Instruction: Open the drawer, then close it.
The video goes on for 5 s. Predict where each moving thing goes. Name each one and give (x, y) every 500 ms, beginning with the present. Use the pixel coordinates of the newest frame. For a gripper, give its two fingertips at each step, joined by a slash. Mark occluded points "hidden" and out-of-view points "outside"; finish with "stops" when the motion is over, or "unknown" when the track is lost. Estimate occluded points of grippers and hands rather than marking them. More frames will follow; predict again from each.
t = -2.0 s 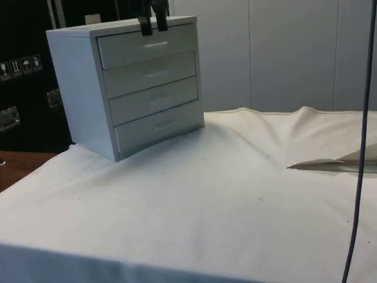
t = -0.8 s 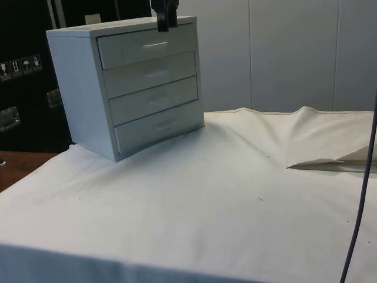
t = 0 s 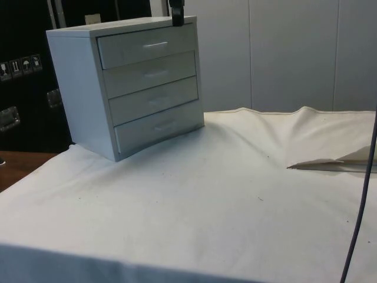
black robot gripper: (178, 25)/(178, 23) (180, 25)/(178, 23) (183, 25)/(177, 23) (184, 26)/(176, 23) (185, 28)/(174, 25) (184, 29)/(171, 25) (184, 31)/(169, 27) (183, 33)/(166, 27) (181, 38)/(162, 30) (178, 41)/(158, 32) (175, 44)/(154, 33)

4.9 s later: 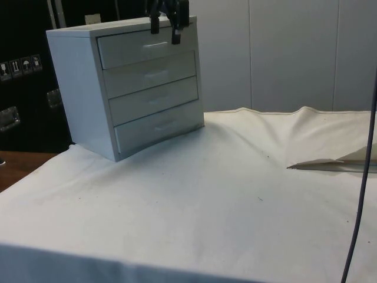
light grey drawer with handle: (147, 46) (147, 46) (147, 46) (148, 46) (149, 47) (150, 47) (151, 43) (152, 44) (156, 46) (161, 48) (166, 49)
black robot gripper: (176, 43)/(155, 33) (174, 46)/(153, 34) (177, 49)/(155, 36) (173, 51)/(157, 42) (168, 53)/(158, 47) (163, 55)/(160, 53) (166, 49)/(163, 47) (168, 50)/(165, 48) (177, 52)/(173, 50) (187, 54)/(184, 52) (199, 55)/(195, 54)

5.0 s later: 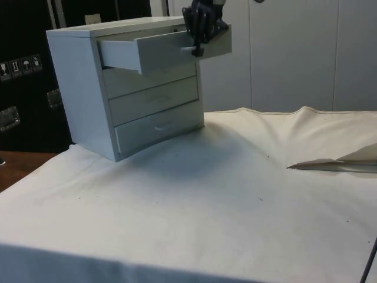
light grey drawer with handle: (166, 49) (169, 50) (169, 51) (168, 60) stops
black robot gripper: (199, 55)/(195, 54) (206, 57)/(202, 54) (207, 57)/(202, 55) (212, 59)/(199, 52) (222, 60)/(194, 44) (229, 67)/(201, 53) (232, 77)/(208, 65) (235, 87)/(216, 78) (231, 89)/(224, 87) (225, 87)/(222, 86) (218, 82)/(215, 81)

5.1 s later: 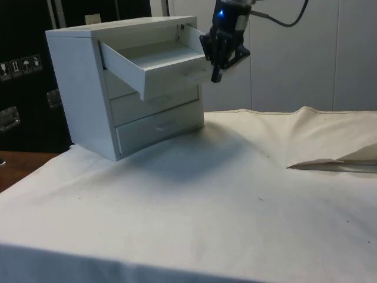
light grey drawer with handle: (167, 62) (167, 62) (167, 62) (167, 62) (167, 61) (166, 60) (165, 57) (163, 55) (161, 53) (160, 51) (157, 48)
black robot gripper: (216, 81)/(213, 80) (209, 78)/(206, 77) (203, 75)/(201, 73) (199, 68)/(196, 66) (198, 64)/(195, 62) (197, 60)/(194, 58) (194, 56)/(191, 55) (190, 52)/(187, 51) (186, 49)/(183, 47) (182, 46)/(179, 44) (178, 42)/(175, 41)

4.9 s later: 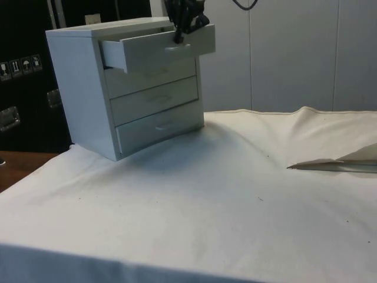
light grey drawer with handle: (158, 48) (156, 47) (153, 46) (151, 46) (148, 46) stops
black robot gripper: (178, 42)/(176, 41) (175, 41)/(172, 39) (170, 40)/(167, 38) (165, 40)/(162, 38) (160, 40)/(157, 39) (156, 41)/(153, 39) (156, 42)/(153, 40) (160, 43)/(157, 41) (166, 42)/(163, 40) (170, 41)/(167, 39) (175, 44)/(165, 35)

